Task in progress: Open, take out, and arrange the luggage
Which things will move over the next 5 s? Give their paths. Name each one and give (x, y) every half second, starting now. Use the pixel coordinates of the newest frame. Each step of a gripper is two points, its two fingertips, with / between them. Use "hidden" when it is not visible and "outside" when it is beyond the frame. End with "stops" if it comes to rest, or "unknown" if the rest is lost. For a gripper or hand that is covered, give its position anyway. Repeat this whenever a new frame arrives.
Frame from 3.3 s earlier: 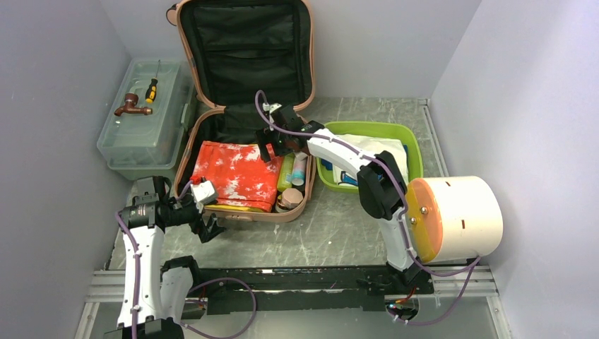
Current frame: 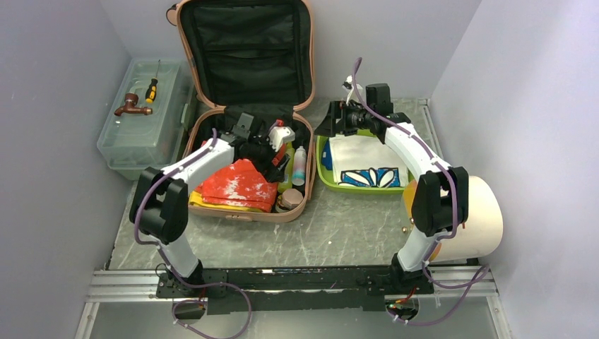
red and white tie-dye cloth: (236, 175) (236, 175) (236, 174) (233, 172) (230, 169) (231, 171) (232, 173) (232, 174) (239, 171) (263, 166) (312, 156)
left gripper: (272, 182)/(286, 167) (275, 176)/(286, 161) (270, 173)/(277, 166) (259, 165)/(264, 161) (252, 160)/(257, 155) (248, 161)/(256, 151) (226, 155)/(238, 142) (192, 166)/(204, 153) (164, 191)/(179, 176) (153, 207)/(169, 188) (159, 210)/(175, 189)
right gripper: (315, 132)/(330, 137) (314, 132)/(329, 137) (310, 133)/(326, 138) (289, 142)/(305, 149) (268, 150)/(284, 158) (259, 154)/(277, 164) (255, 157)/(276, 166) (256, 163)/(271, 165) (262, 163)/(268, 162) (284, 157)/(289, 156) (336, 149)/(341, 149)

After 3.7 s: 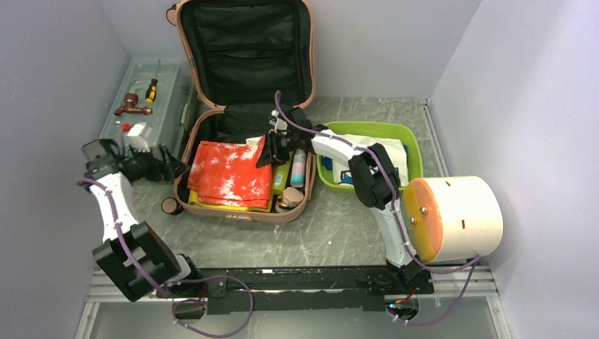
red and white tie-dye cloth: (231, 173) (245, 169) (286, 161) (334, 152) (365, 156) stops
left gripper: (175, 180)/(187, 167) (155, 201)/(171, 184) (155, 208)/(172, 188) (161, 211)/(178, 190) (163, 212)/(180, 190) (161, 212)/(178, 190) (163, 213)/(179, 191) (175, 217)/(191, 193) (194, 209)/(210, 185) (213, 202)/(229, 177) (219, 199)/(234, 174)
right gripper: (257, 167)/(265, 165) (266, 160)/(271, 159) (309, 153)/(313, 152) (361, 146)/(365, 145) (389, 149)/(393, 147) (392, 148)/(398, 145) (388, 143)/(407, 135) (318, 133)/(338, 129) (294, 143)/(314, 138) (270, 152)/(289, 148) (261, 156)/(279, 154)

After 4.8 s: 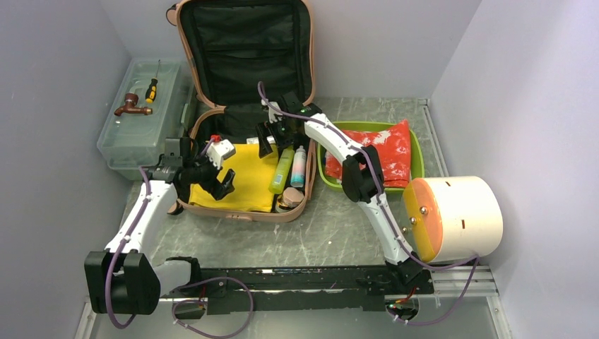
left gripper: (219, 199)/(235, 174) (219, 199)/(234, 174) (220, 194)/(235, 169) (223, 183)/(237, 158) (225, 177)/(239, 153) (226, 175)/(240, 153) (227, 174)/(241, 157) (223, 169)/(239, 161) stops
right gripper: (261, 157)/(280, 155) (261, 155)/(277, 154) (260, 156)/(273, 155) (258, 158)/(267, 157) (257, 159)/(263, 158) (254, 162)/(261, 160) (250, 167)/(257, 165) (248, 175)/(266, 168) (258, 180)/(275, 172) stops

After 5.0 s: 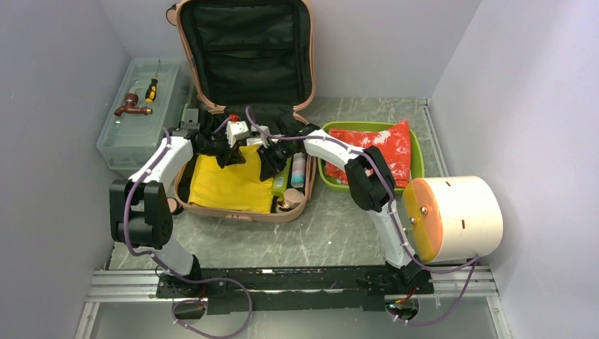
yellow folded cloth: (231, 179) (233, 178) (245, 170) (289, 147) (323, 141) (359, 150) (367, 151) stops
left gripper: (224, 169)/(241, 161) (207, 184)/(225, 168) (200, 218)/(219, 200) (202, 230)/(221, 212) (203, 234)/(222, 216) stops
right gripper: (261, 181)/(272, 175) (262, 179)/(269, 175) (270, 167)/(275, 165) (314, 146)/(318, 144) (353, 142)/(358, 141) (390, 148)/(395, 146) (395, 146)/(404, 142) (397, 144)/(410, 139) (403, 133)/(422, 128) (381, 134)/(392, 132) (377, 141)/(388, 141)

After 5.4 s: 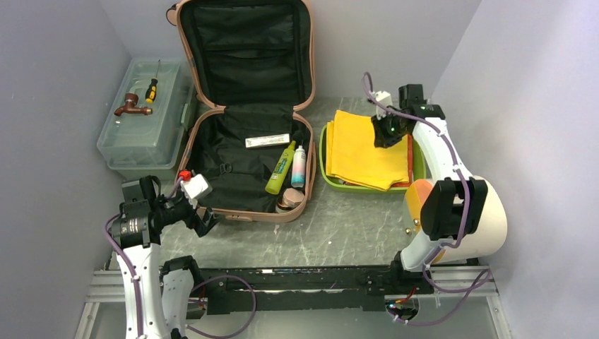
left gripper: (202, 237)/(219, 218) (202, 238)/(218, 219) (202, 238)/(218, 220) (202, 239)/(217, 221) (201, 240)/(217, 222) (201, 240)/(216, 223) (201, 241)/(216, 223) (201, 241)/(216, 223) (201, 238)/(215, 220) (195, 213)/(208, 195) (246, 187)/(266, 174)
right gripper: (376, 147)/(387, 147) (359, 148)/(371, 150) (343, 150)/(355, 152) (326, 151)/(339, 155) (309, 153)/(323, 157) (292, 154)/(307, 160) (320, 154)/(336, 156) (362, 154)/(380, 151) (405, 162)/(424, 157) (447, 175)/(462, 172) (487, 189)/(499, 192)

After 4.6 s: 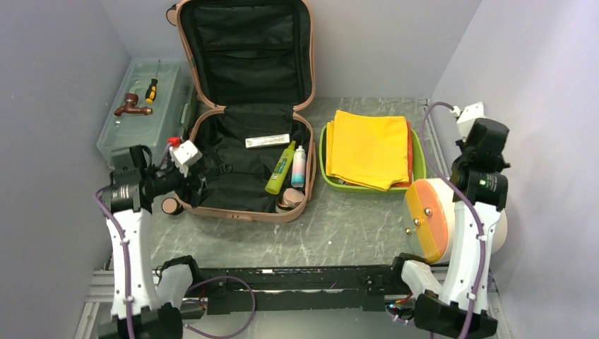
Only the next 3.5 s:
red and white tie-dye cloth: (368, 157) (368, 157) (368, 157) (368, 156) (368, 155) (368, 150) (373, 140) (374, 139)
yellow folded cloth: (369, 150) (369, 150) (369, 150) (368, 149) (366, 148) (366, 143) (371, 132) (373, 131)
green plastic basket: (373, 156) (373, 156) (372, 156) (372, 155) (370, 154) (371, 150) (374, 141) (375, 140)
cream and orange round drawer organizer: (456, 219) (456, 219) (454, 217) (442, 211) (431, 206) (428, 205) (420, 203) (410, 200)
left gripper: (194, 207)/(206, 189) (257, 185)/(278, 173) (290, 188)/(311, 179) (309, 187)/(333, 178) (324, 189)/(351, 180) (329, 188)/(355, 181) (334, 176)/(360, 169) (323, 170)/(350, 157)
right gripper: (456, 178)/(471, 175) (491, 191)/(502, 195) (490, 196)/(497, 205) (482, 195)/(489, 205) (474, 193)/(481, 205) (472, 191)/(479, 206) (468, 188)/(474, 207) (457, 180)/(464, 202)

